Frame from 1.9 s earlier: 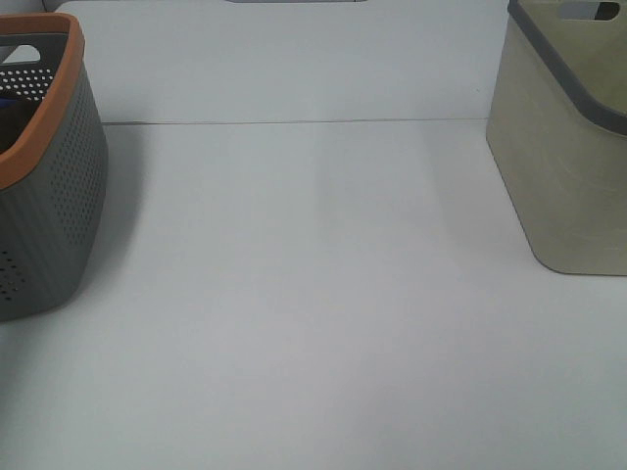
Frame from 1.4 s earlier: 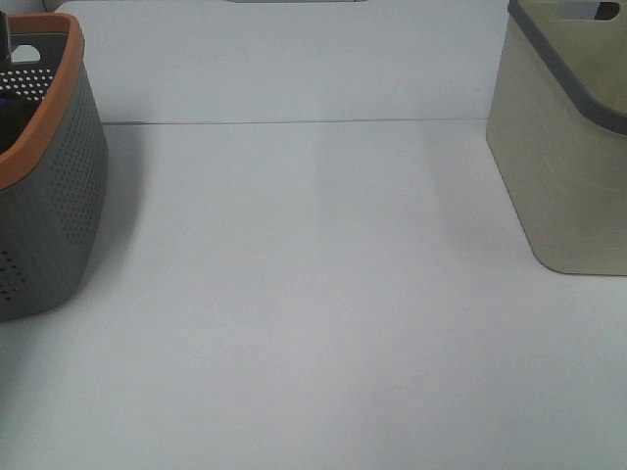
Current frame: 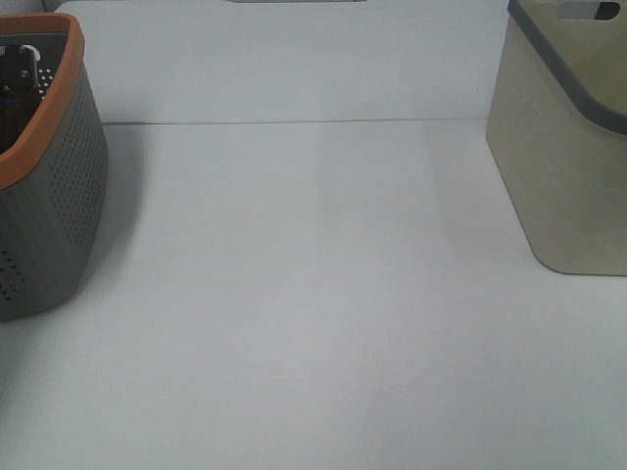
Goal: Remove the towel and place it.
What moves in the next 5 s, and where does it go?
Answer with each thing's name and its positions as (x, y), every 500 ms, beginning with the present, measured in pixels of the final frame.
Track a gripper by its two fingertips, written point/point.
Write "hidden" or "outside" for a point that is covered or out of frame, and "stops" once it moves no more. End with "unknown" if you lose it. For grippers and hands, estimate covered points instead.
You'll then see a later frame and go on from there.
brown towel: (8, 123) (7, 113) (7, 96) (7, 76) (79, 68) (214, 70) (270, 78) (287, 89) (292, 100) stops
right gripper: outside outside outside outside outside outside outside outside (460, 108)/(457, 134) (374, 103)/(373, 125) (297, 131)/(299, 151)

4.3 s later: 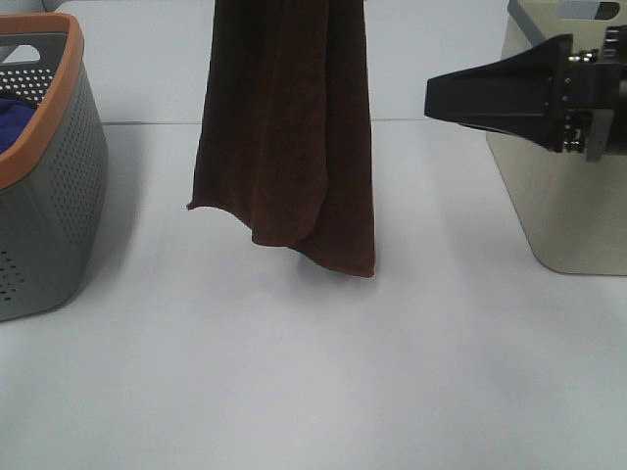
brown towel: (287, 103) (292, 100) (285, 102) (290, 103) (290, 105) (289, 106) (285, 111) (281, 117) (266, 130) (285, 134) (300, 127)
right gripper: (428, 86)/(425, 111) (317, 121)/(318, 141) (275, 143)/(278, 163) (235, 202)/(242, 222) (236, 222)/(245, 241) (247, 232)/(257, 250) (258, 238)/(268, 256) (269, 244)/(279, 262) (287, 257)/(297, 276) (402, 179)/(410, 193) (482, 103)/(489, 112)

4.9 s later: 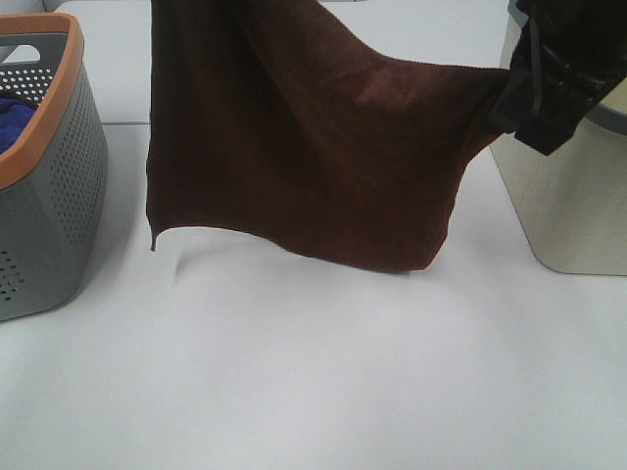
brown towel: (301, 133) (296, 85) (306, 49) (318, 34) (316, 36) (313, 39) (320, 46) (327, 57) (312, 116) (298, 167) (290, 197)
left gripper: outside outside outside outside outside outside outside outside (235, 101)/(242, 99) (209, 164)/(216, 162) (186, 217)/(193, 215)
right gripper: (489, 117)/(496, 126) (441, 14)/(448, 20) outside outside outside outside outside outside (381, 84)/(388, 89) (389, 159)/(396, 161) (393, 205)/(400, 207)

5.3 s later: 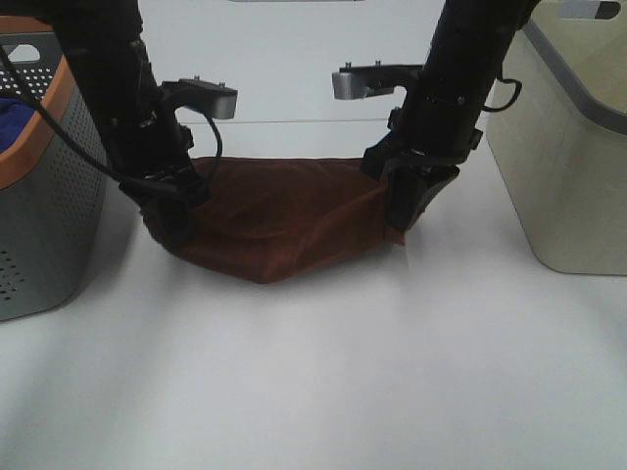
brown towel: (286, 213) (297, 247) (307, 269) (312, 284) (313, 296) (315, 309) stops
left gripper: (173, 246)/(181, 244) (178, 297)/(187, 295) (166, 327)/(175, 325) (180, 289)/(190, 284) (214, 210)/(226, 200) (248, 132)/(262, 116) outside outside outside outside outside
right gripper: (395, 229)/(403, 231) (437, 289)/(446, 291) (454, 345)/(463, 349) (445, 310)/(468, 312) (422, 214)/(469, 214) (399, 118)/(470, 115) outside outside outside outside outside

